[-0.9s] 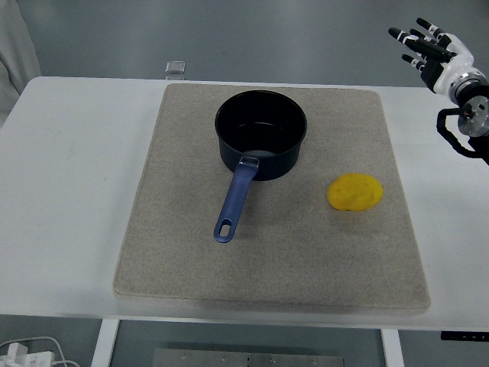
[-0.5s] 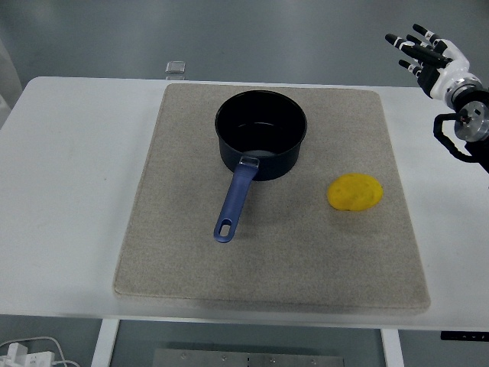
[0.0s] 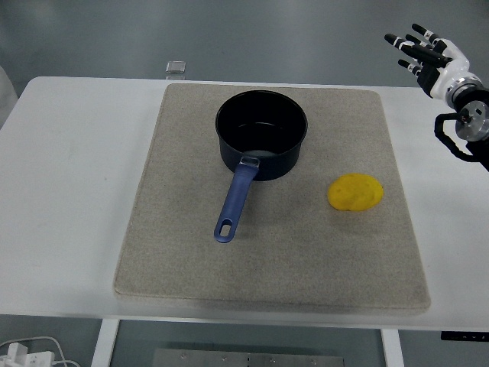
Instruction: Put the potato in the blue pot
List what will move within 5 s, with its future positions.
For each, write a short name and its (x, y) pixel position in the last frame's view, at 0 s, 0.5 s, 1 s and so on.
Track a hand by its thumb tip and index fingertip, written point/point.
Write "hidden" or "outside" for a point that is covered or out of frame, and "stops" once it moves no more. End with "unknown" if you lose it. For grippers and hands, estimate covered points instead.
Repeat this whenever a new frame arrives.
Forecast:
five-fingered robot hand: (386, 37)/(413, 26) (391, 30)/(417, 21) (392, 21)/(418, 9) (369, 66)/(391, 28) (368, 158)/(363, 99) (348, 213)/(327, 156) (351, 210)/(330, 155) (355, 216)/(333, 164) (355, 216)/(332, 173) stops

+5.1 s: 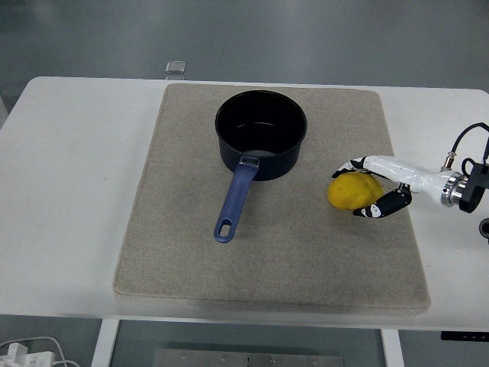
yellow potato: (355, 190) (362, 171) (418, 84) (349, 67) (258, 70) (251, 99) (256, 114) (255, 115) (252, 133) (258, 149) (258, 149)
five-fingered robot hand: (355, 213)/(333, 176) (360, 193)/(340, 156) (412, 108)/(397, 67) (345, 93)/(326, 51) (261, 94)/(235, 54) (252, 121)/(230, 85) (257, 135)/(239, 96) (257, 131)/(238, 91) (258, 130)/(235, 86) (277, 109)/(258, 56) (335, 67)/(355, 25)

